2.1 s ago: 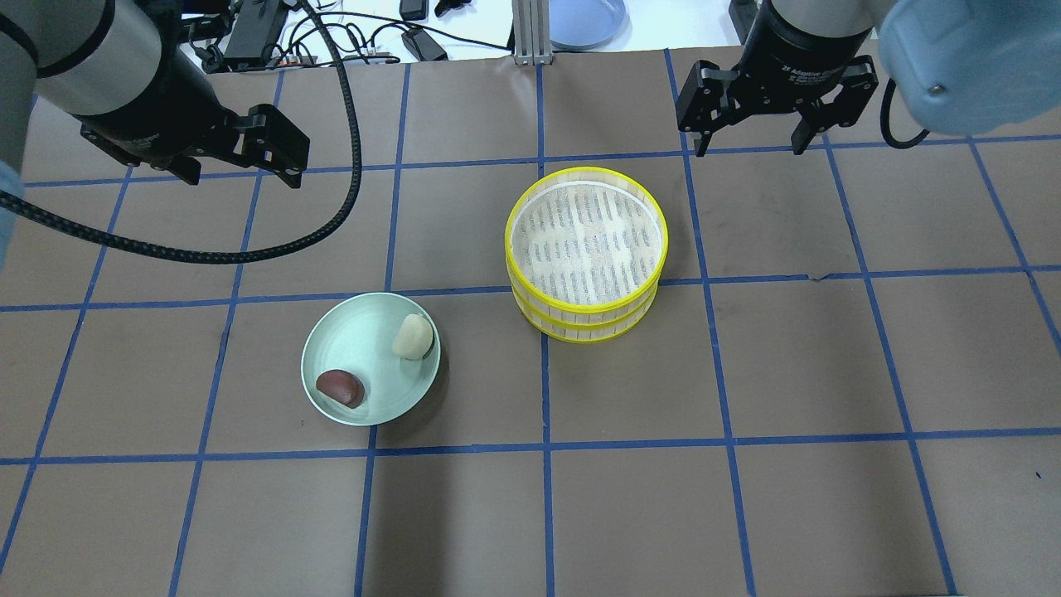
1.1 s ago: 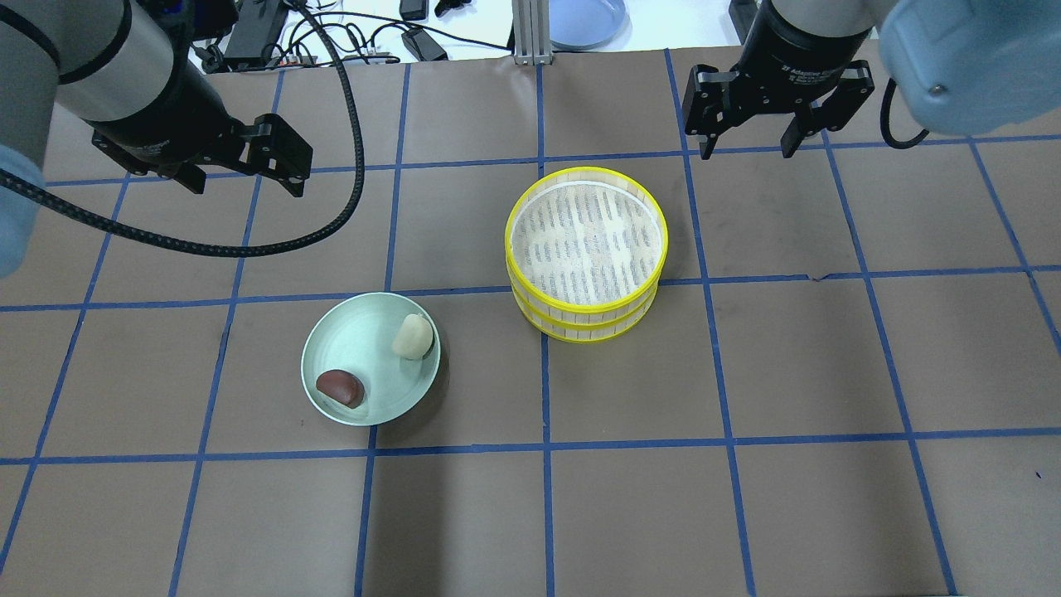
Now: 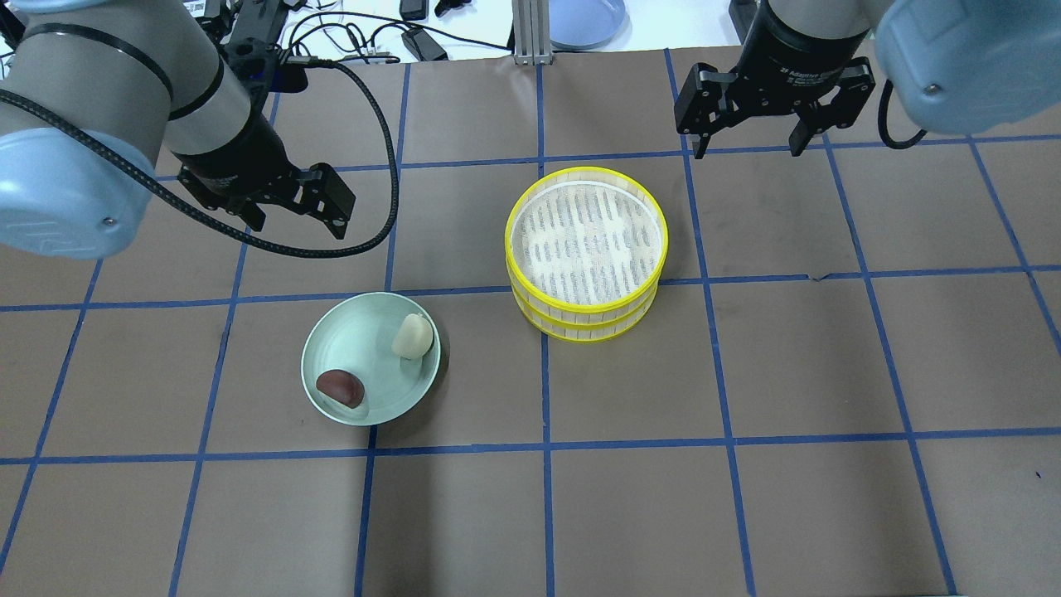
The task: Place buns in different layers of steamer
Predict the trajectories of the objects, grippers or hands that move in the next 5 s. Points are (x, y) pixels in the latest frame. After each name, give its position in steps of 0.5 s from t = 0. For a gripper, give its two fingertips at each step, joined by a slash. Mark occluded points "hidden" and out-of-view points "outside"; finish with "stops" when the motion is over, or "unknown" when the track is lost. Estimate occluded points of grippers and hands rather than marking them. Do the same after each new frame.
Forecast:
white bun: (413, 337) (413, 337) (413, 337) (413, 337) (413, 337) (412, 337) (412, 332) (412, 310) (411, 270) (429, 228) (504, 205)
yellow-rimmed steamer tier: (585, 245) (585, 245) (585, 245) (585, 245) (585, 245) (585, 245) (587, 245) (605, 241) (659, 222) (725, 210) (789, 215)
robot's left gripper: (266, 226)/(341, 232) (305, 269)/(373, 273) (330, 294)/(392, 297) (357, 308)/(414, 309) (376, 322)/(430, 324) (386, 335)/(437, 337) (402, 337)/(427, 338) (408, 309)/(414, 309) (398, 273)/(403, 272) (422, 224)/(427, 224) (495, 199)/(500, 198)
robot's right gripper: (701, 150)/(789, 149) (701, 151)/(790, 149) (702, 149)/(791, 148) (703, 150)/(789, 149) (684, 179)/(763, 179) (653, 219)/(720, 220) (647, 238)/(698, 238) (669, 242)/(675, 242) (694, 219)/(700, 219) (821, 198)/(828, 197) (882, 200)/(889, 200)

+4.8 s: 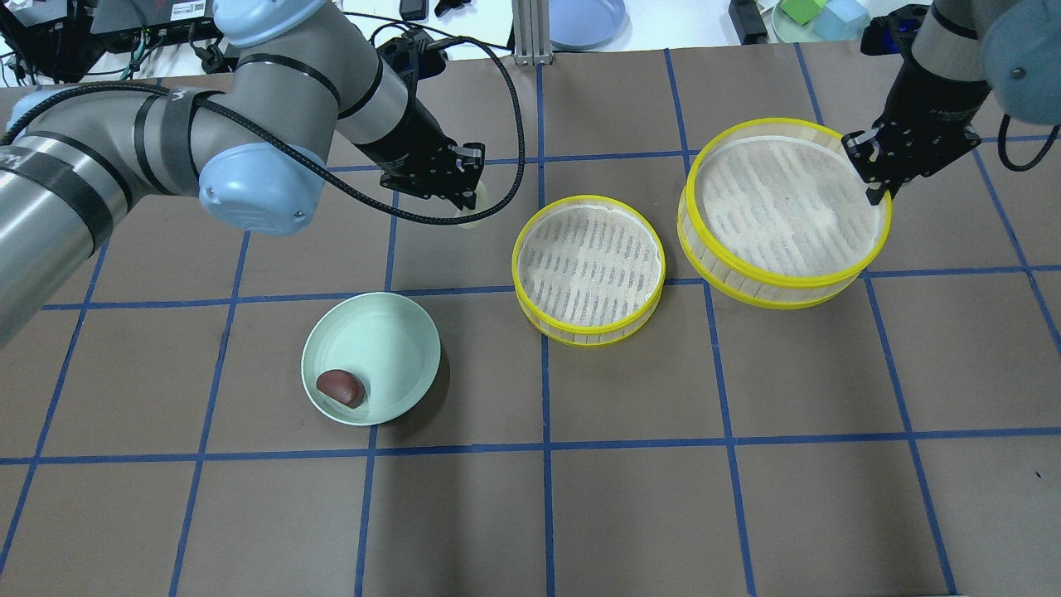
white bun: (472, 202) (547, 210) (580, 222) (587, 218) (586, 213) (585, 212) hidden hidden hidden hidden hidden
yellow-rimmed steamer tier: (784, 212) (794, 218) (796, 221) (796, 222) (764, 206) (676, 194) (609, 211) (596, 233) (595, 239) stops
robot's left gripper: (464, 205)/(469, 204) (542, 202)/(546, 202) (575, 224)/(586, 222) (545, 216)/(603, 206) (456, 219)/(519, 214) (360, 228)/(429, 226) (309, 275)/(377, 267) (316, 321)/(381, 315) (321, 349)/(385, 343) (312, 362)/(376, 362) (310, 374)/(373, 377)
robot's right gripper: (871, 198)/(878, 198) (885, 203)/(892, 203) (886, 204)/(893, 203) (885, 204)/(892, 204) (863, 198)/(870, 197) (755, 188)/(762, 188) (686, 210)/(692, 211) (677, 233)/(683, 233) (670, 246)/(676, 246) stops

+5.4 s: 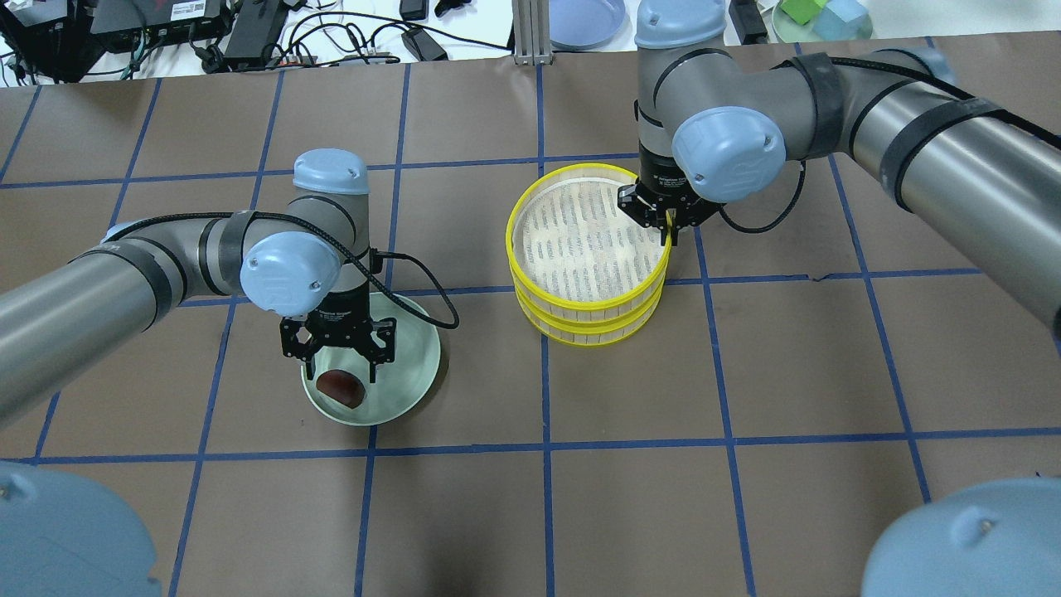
brown bun: (340, 388) (339, 356) (339, 325) (338, 293) (369, 256) (415, 222) (499, 210) (557, 223) (597, 233) (630, 241) (640, 244)
robot's left gripper: (314, 376)/(373, 379) (342, 371)/(365, 371) (349, 339)/(357, 339) (335, 285)/(340, 285) (336, 239)/(342, 239) (414, 207)/(419, 205) (491, 198)/(496, 196) (558, 213)/(563, 211) (550, 217)/(584, 202) (471, 212)/(536, 193) (357, 206)/(434, 199)
robot's right gripper: (667, 239)/(673, 239) (666, 244)/(672, 244) (667, 252)/(673, 252) (658, 247)/(688, 246) (648, 178)/(724, 177) (666, 145)/(754, 144) (697, 143)/(789, 143) stops

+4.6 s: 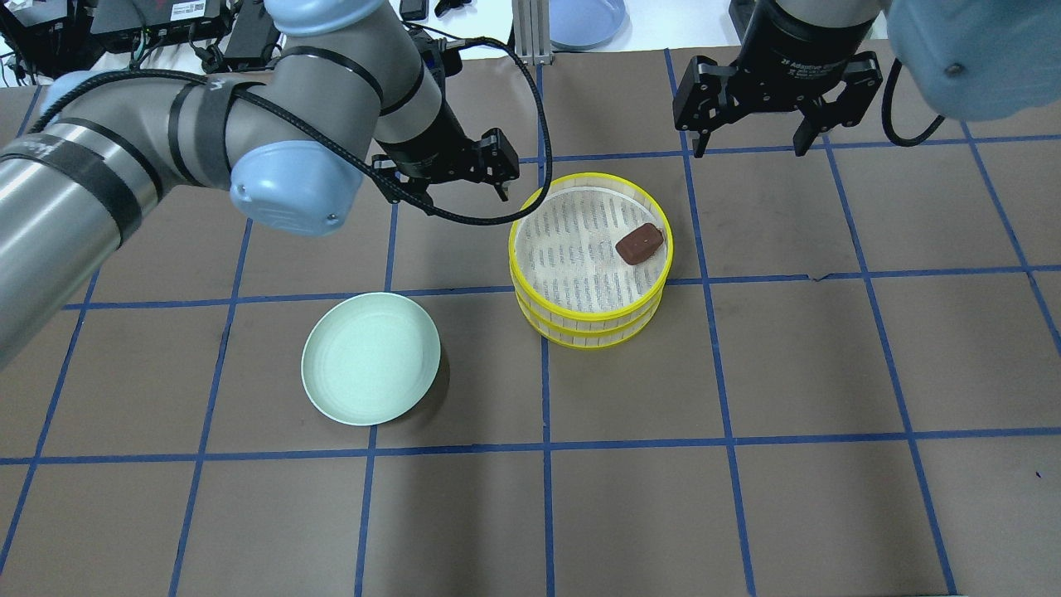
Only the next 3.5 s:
robot's left gripper: (438, 209)/(506, 194) (328, 203)/(409, 196) (267, 188)/(357, 179) (224, 183)/(315, 173) (205, 188)/(297, 181) stops

